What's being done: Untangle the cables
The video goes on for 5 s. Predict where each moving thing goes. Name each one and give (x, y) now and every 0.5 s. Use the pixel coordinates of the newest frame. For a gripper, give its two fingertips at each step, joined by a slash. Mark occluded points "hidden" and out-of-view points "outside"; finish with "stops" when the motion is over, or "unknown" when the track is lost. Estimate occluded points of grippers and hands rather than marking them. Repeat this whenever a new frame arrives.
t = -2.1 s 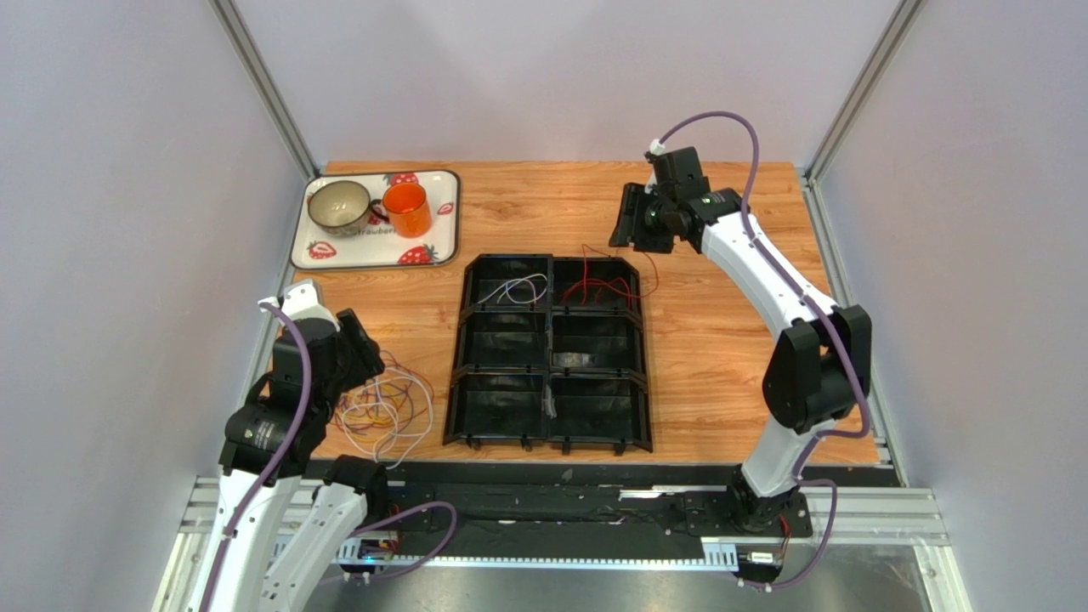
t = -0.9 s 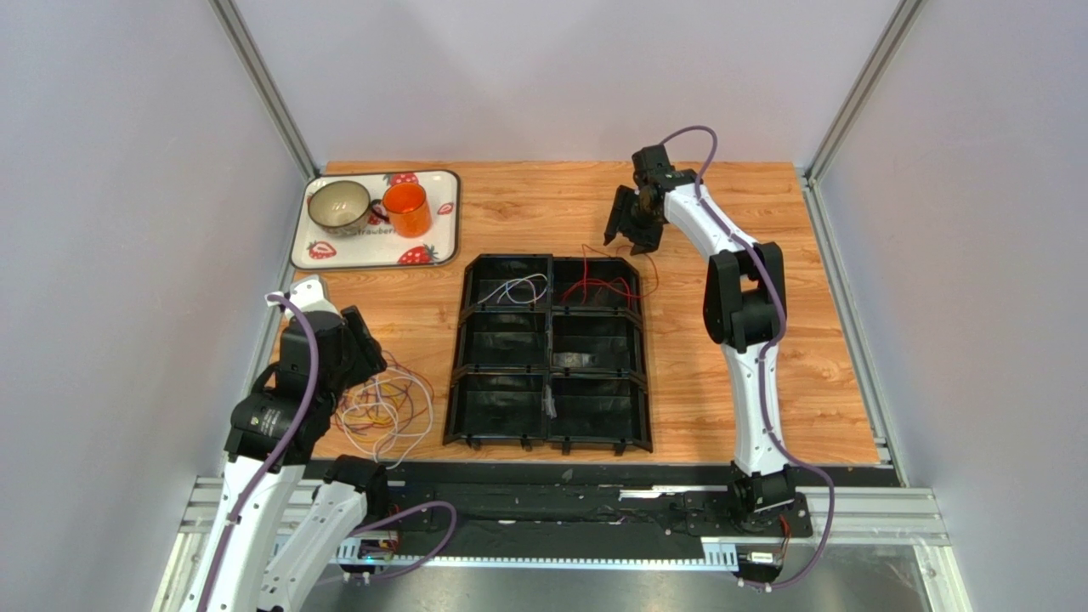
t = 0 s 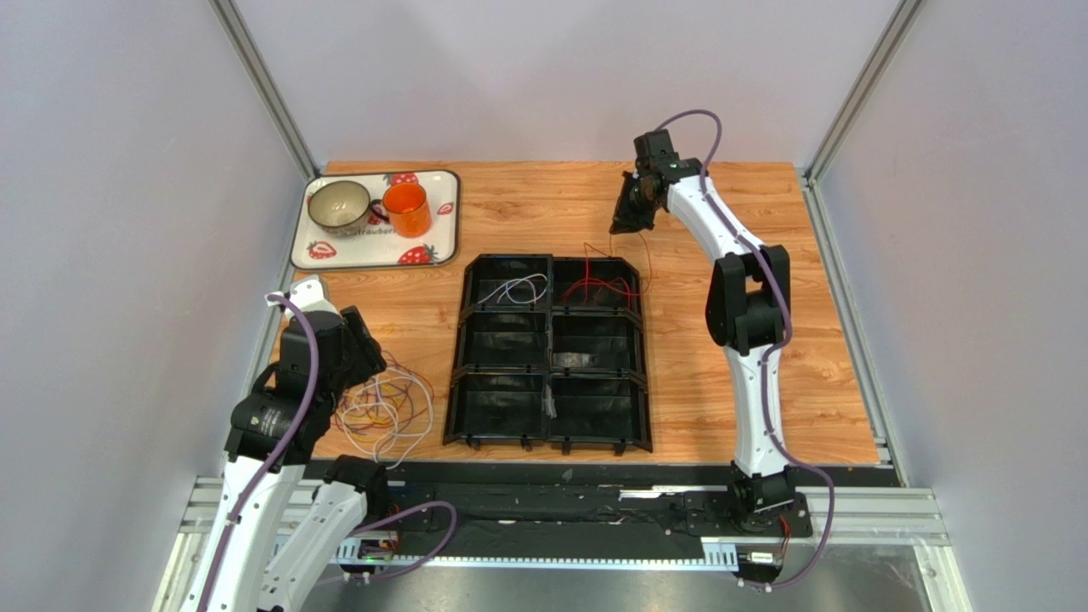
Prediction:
robot's right gripper: (615, 230)/(615, 230) (627, 206)/(629, 206) (603, 237)/(625, 243) (593, 235)/(615, 241) (581, 250)/(584, 250) (589, 257)/(589, 257) (622, 265)/(655, 272) (650, 284)/(675, 303) (647, 279)/(665, 295) (655, 285)/(655, 285) (654, 244)/(654, 244)

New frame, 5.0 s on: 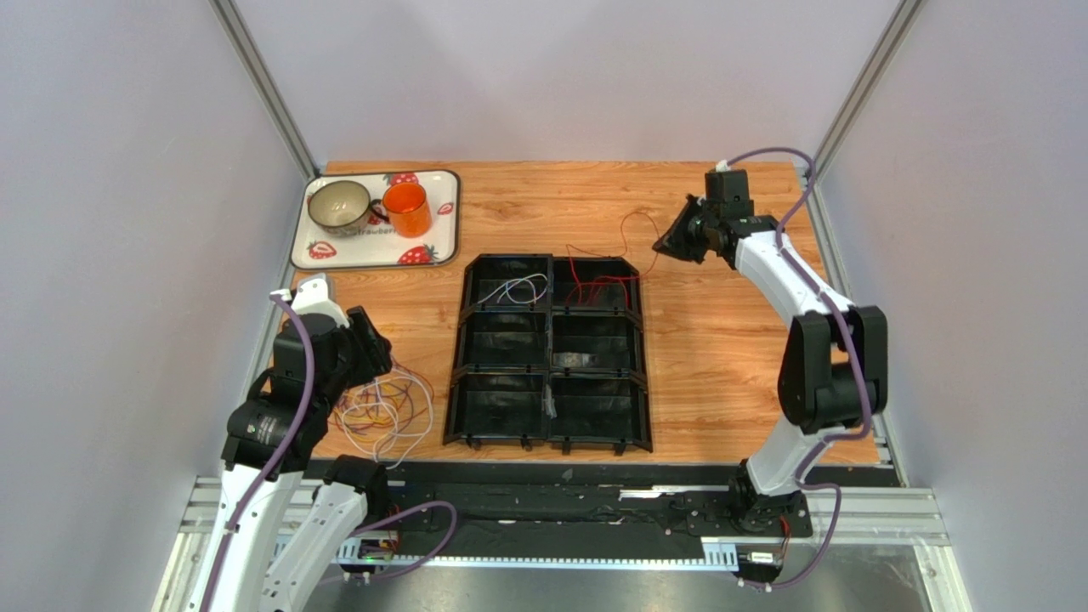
red cable: (612, 267) (594, 280) (589, 286) stops
robot's left gripper: (359, 351)/(387, 342) (358, 351)/(386, 342) (357, 351)/(385, 342) (354, 351)/(381, 342) (354, 351)/(382, 342) (354, 351)/(382, 342) (354, 351)/(382, 342) (354, 351)/(381, 342) (352, 327)/(382, 316) (330, 268)/(351, 249) (336, 231)/(351, 209)
robot's right gripper: (655, 247)/(655, 247) (620, 264)/(620, 264) (625, 286)/(625, 286) (609, 276)/(609, 276) (603, 275)/(603, 275) (614, 279)/(614, 279) (617, 274)/(629, 274) (622, 271)/(640, 271) (591, 279)/(613, 277) (508, 326)/(532, 316) (440, 351)/(461, 340)

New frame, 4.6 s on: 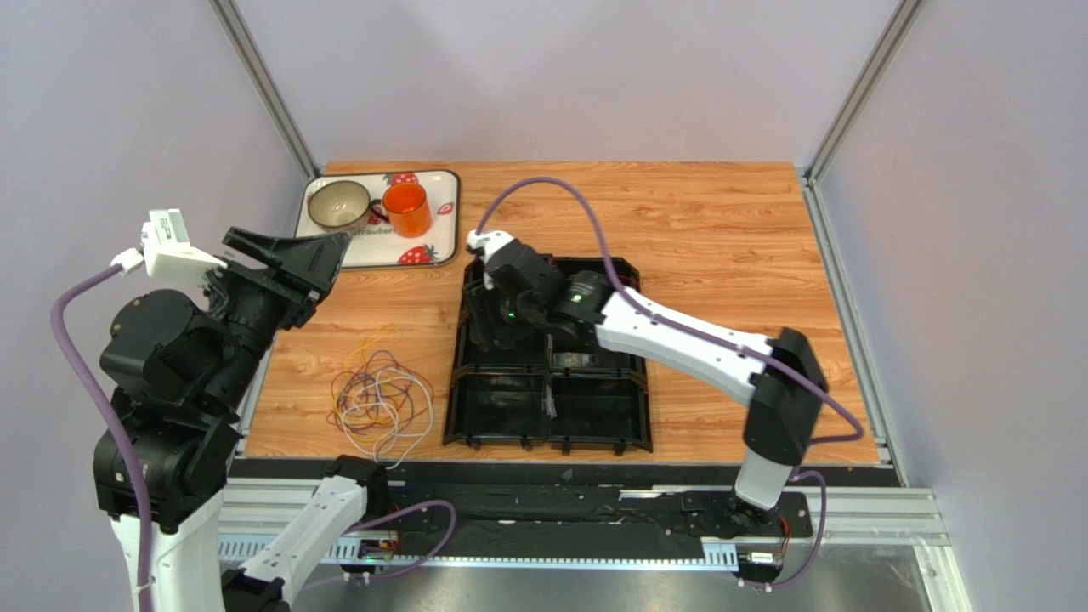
red cable: (372, 394) (372, 394) (372, 394) (372, 394) (372, 394) (373, 394) (377, 388) (396, 356) (412, 308) (429, 233) (472, 198)
yellow cable: (372, 394) (372, 394) (372, 394) (372, 394) (372, 394) (372, 394) (375, 394) (394, 390) (403, 391) stops
white cable: (388, 415) (388, 415) (388, 415) (388, 415) (388, 415) (387, 415) (387, 411) (398, 395) (411, 391) stops
dark blue cable: (381, 401) (381, 401) (381, 401) (381, 401) (381, 401) (381, 401) (383, 399) (398, 386) (413, 380) stops
robot's left gripper: (329, 252)/(346, 231) (333, 223)/(347, 202) (332, 217)/(347, 195) (346, 302)/(372, 287) (349, 347)/(379, 332) (346, 349)/(377, 335) (342, 353)/(373, 339) (356, 359)/(381, 348) (371, 356)/(392, 346) stops
robot's right gripper: (475, 337)/(497, 325) (425, 348)/(446, 337) (421, 362)/(440, 351) (420, 365)/(439, 354) (418, 380)/(434, 372) (416, 375)/(417, 374) (416, 364)/(416, 364) (395, 287)/(395, 287) (395, 234)/(395, 234) (436, 138)/(436, 138) (496, 93)/(496, 93)

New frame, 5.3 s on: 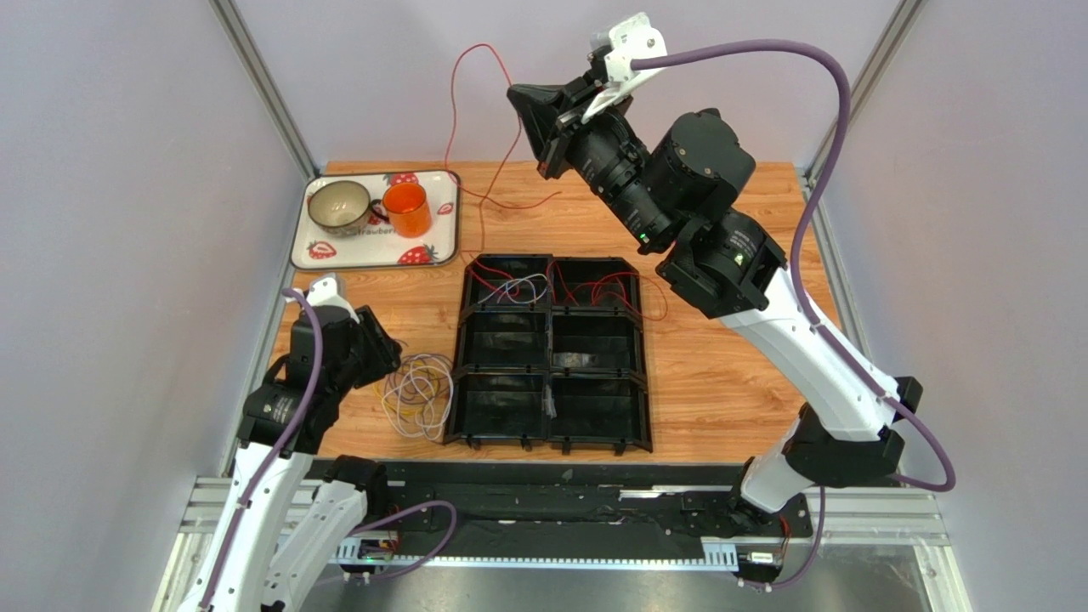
red cable: (490, 180) (530, 172) (564, 181) (578, 206) (588, 238) (590, 263) (587, 267) (582, 271) (580, 273) stops
robot's right gripper: (515, 88)/(515, 88) (551, 79)/(551, 79) (591, 92)/(591, 92) (608, 133)/(608, 133) (622, 172)/(622, 172) (621, 214)/(621, 214) (619, 222)/(619, 222) (616, 232)/(616, 232) (623, 236)/(623, 236) (630, 270)/(630, 270) (625, 281)/(625, 281)

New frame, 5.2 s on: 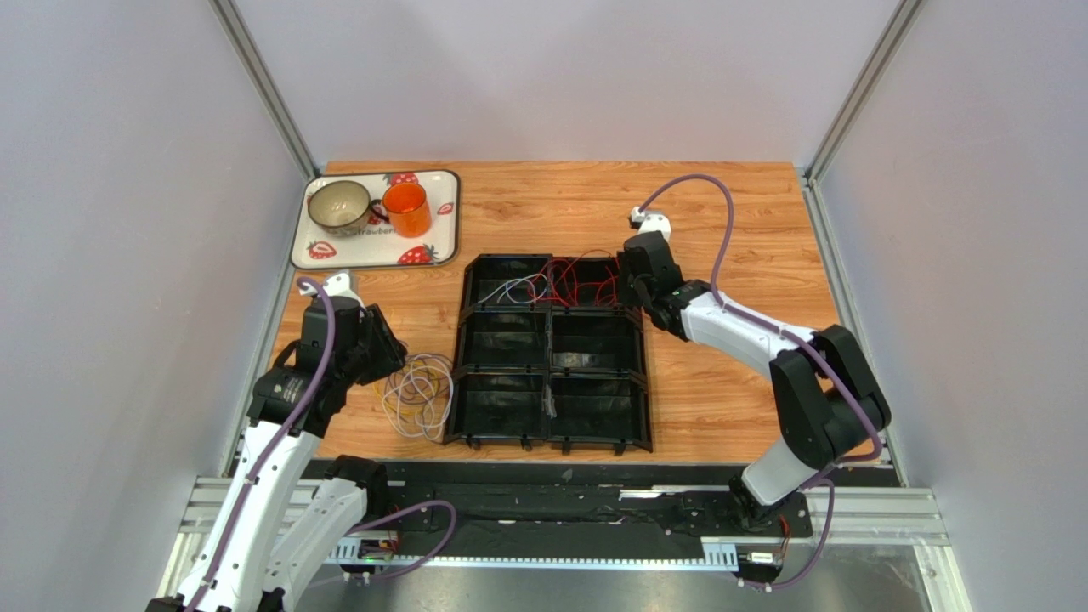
yellow cable: (405, 389) (405, 389) (405, 389) (405, 389) (405, 389) (405, 389) (405, 389) (405, 389) (400, 375) (387, 330) (371, 274)
dark blue cable: (415, 384) (415, 384) (415, 384) (415, 384) (415, 384) (415, 384) (415, 384) (415, 384) (413, 378) (410, 360) (408, 336)
robot's left gripper: (387, 356)/(404, 350) (388, 356)/(404, 350) (388, 356)/(404, 350) (383, 353)/(401, 348) (388, 351)/(406, 346) (391, 351)/(412, 344) (375, 334)/(399, 325) (376, 318)/(397, 313) (388, 316)/(388, 316) (342, 212)/(342, 212) (318, 176)/(318, 176)
robot's right gripper: (624, 284)/(624, 284) (630, 293)/(631, 293) (623, 270)/(641, 270) (552, 258)/(568, 256) (490, 307)/(506, 300) (533, 335)/(559, 325) (569, 358)/(608, 344) (577, 367)/(614, 351) (577, 368)/(613, 353) (575, 368)/(610, 353) (564, 369)/(598, 354)

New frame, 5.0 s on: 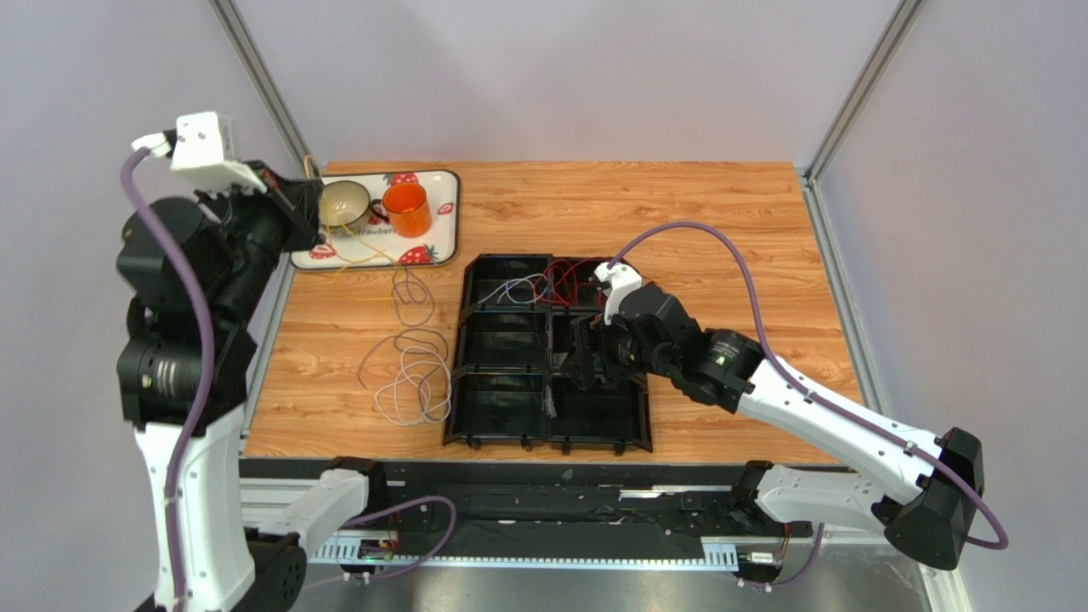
yellow cable: (371, 272) (403, 264) (399, 275) (393, 282) (385, 286) (370, 277) (343, 229) (298, 177) (301, 198) (332, 218) (344, 213)
white cable: (416, 379) (418, 384) (417, 384) (416, 385) (416, 387) (416, 389) (416, 395) (414, 400) stops
dark blue cable: (408, 335) (427, 342) (424, 350) (423, 357) (421, 362) (420, 369) (420, 380) (420, 389) (415, 397) stops
robot's left gripper: (321, 178)/(321, 178) (363, 182)/(363, 182) (364, 209)/(364, 209) (363, 215)/(363, 215) (358, 215)/(358, 215) (351, 207)/(351, 207) (283, 94)/(283, 94) (160, 12)/(160, 12) (162, 57)/(162, 57) (277, 130)/(277, 130) (276, 104)/(276, 104)
robot's right gripper: (563, 369)/(596, 354) (525, 365)/(554, 345) (448, 302)/(478, 283) (408, 298)/(437, 277) (411, 307)/(441, 287) (395, 352)/(420, 333) (390, 370)/(414, 354) (384, 375)/(410, 361) (376, 350)/(411, 331) (424, 299)/(465, 277) (449, 354)/(483, 335)

